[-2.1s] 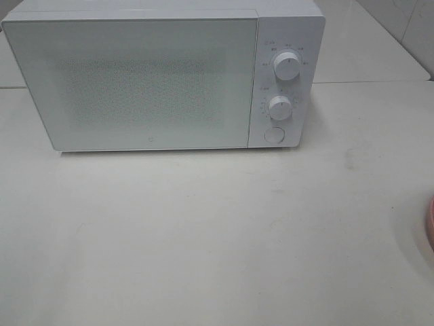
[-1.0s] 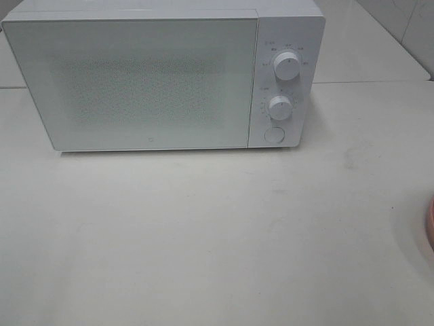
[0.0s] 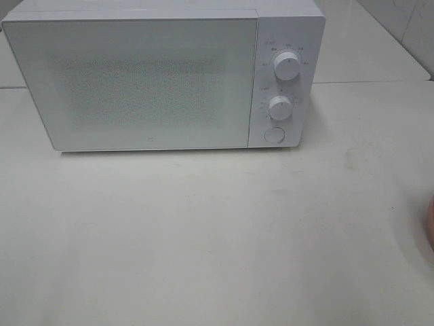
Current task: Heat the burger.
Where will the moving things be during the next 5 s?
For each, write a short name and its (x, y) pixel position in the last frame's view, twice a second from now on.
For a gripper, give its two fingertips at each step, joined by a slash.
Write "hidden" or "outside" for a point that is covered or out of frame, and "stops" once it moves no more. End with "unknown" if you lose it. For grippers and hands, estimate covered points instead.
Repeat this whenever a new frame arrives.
black robot gripper: outside outside (354, 93)/(357, 85) (325, 120)/(329, 113) (297, 146)/(301, 141) (294, 149)/(299, 143) (295, 146)/(300, 140) (304, 146)/(310, 144) (317, 156)/(319, 160) (307, 160)/(308, 166) (290, 146)/(291, 152)

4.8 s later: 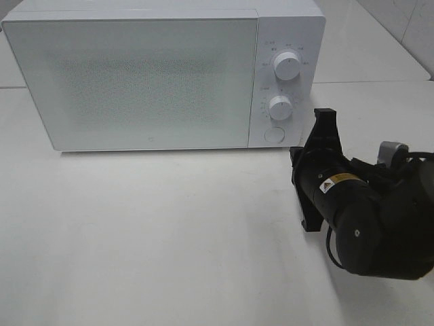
white microwave door: (139, 84) (139, 84) (139, 84) (139, 84) (140, 87) (118, 110) (94, 137) (81, 151) stops
black robot gripper: (294, 149)/(296, 155) (281, 139)/(282, 145) (274, 133)/(275, 139) (273, 131)/(273, 136) (272, 130)/(273, 135) (273, 131)/(274, 136) (275, 132)/(275, 137) (277, 135)/(278, 141) (268, 155)/(270, 160) (267, 186)/(270, 184) (288, 216)/(292, 210)

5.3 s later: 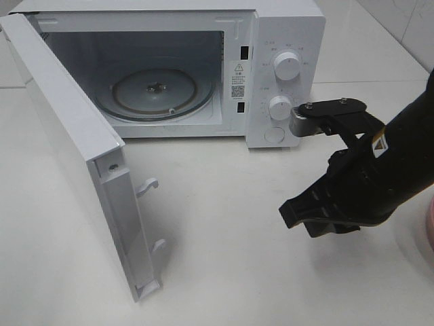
black robot gripper: (312, 232)/(316, 226) (355, 229)/(361, 219) (397, 225)/(406, 212) (421, 228)/(433, 212) (414, 239)/(432, 224) (417, 248)/(433, 232) (427, 250)/(433, 238) (433, 247)/(433, 239) (433, 244)/(433, 237) (433, 246)/(433, 239) (426, 244)/(426, 236)

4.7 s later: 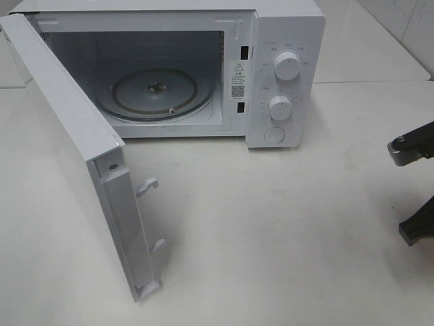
pink plate: hidden hidden hidden (388, 192) (332, 194) (292, 188) (277, 172) (268, 167) (261, 167) (252, 166) (216, 152)
burger: hidden hidden hidden (384, 155) (318, 159) (272, 154) (258, 138) (246, 134) (238, 136) (228, 137) (197, 124)
black robot gripper: (433, 248)/(433, 241) (420, 241)/(420, 233) (406, 234)/(406, 224) (392, 228)/(392, 215) (356, 230)/(354, 217) (332, 224)/(328, 210) (324, 205)/(320, 193) (321, 195)/(317, 183) (320, 191)/(316, 179) (313, 188)/(309, 176) (271, 171)/(268, 160)

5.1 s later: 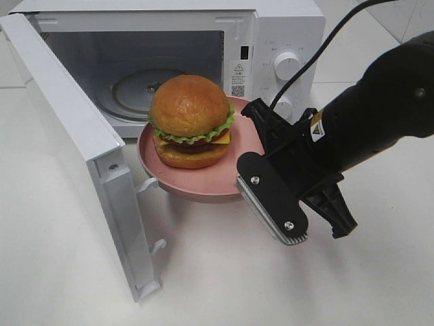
pink plate: (209, 149) (191, 136) (174, 123) (159, 110) (160, 98) (159, 93) (157, 90) stops
burger: (191, 122) (174, 109) (156, 96) (142, 84) (145, 75) (144, 71) stops
black robot gripper: (263, 167)/(260, 157) (238, 151)/(235, 142) (214, 136)/(211, 126) (192, 121)/(190, 112) (185, 109)/(183, 101) (179, 106)/(177, 98) (176, 108)/(173, 96) (178, 120)/(170, 85) (193, 129)/(185, 75) (213, 141)/(209, 73) (240, 152)/(243, 72)

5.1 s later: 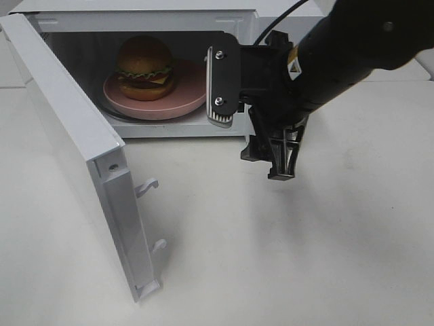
black robot gripper: (245, 155)/(251, 72) (290, 168)/(327, 79) (370, 211)/(418, 112) outside outside outside outside outside outside outside outside

